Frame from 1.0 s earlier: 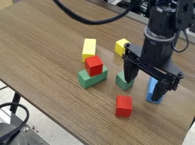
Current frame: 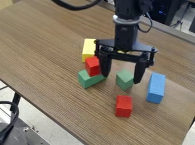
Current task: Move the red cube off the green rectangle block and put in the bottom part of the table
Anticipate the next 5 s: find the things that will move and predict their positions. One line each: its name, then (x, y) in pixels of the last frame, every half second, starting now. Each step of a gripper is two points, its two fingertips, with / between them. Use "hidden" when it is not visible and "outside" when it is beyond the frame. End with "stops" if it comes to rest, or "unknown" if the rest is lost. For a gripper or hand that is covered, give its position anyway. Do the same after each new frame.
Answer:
red cube: (94, 66) (94, 66) (94, 66) (94, 66) (94, 66) (94, 66) (94, 66) (94, 66) (94, 66) (96, 69) (103, 93)
black robot gripper: (106, 77)/(136, 84) (103, 69)/(133, 72) (99, 63)/(129, 63) (93, 63)/(123, 61) (87, 62)/(117, 58) (87, 64)/(115, 61) (86, 65)/(113, 62) (86, 65)/(110, 63) (85, 67)/(105, 64) (87, 70)/(105, 69) (92, 93)/(113, 97)

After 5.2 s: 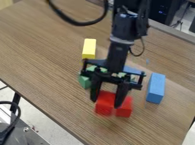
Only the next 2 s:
red cube: (105, 103) (97, 108) (95, 108) (92, 108) (91, 108)
black robot gripper: (94, 102)/(116, 108) (87, 106)/(110, 112) (89, 101)/(115, 108) (92, 95)/(121, 104) (93, 92)/(124, 101)

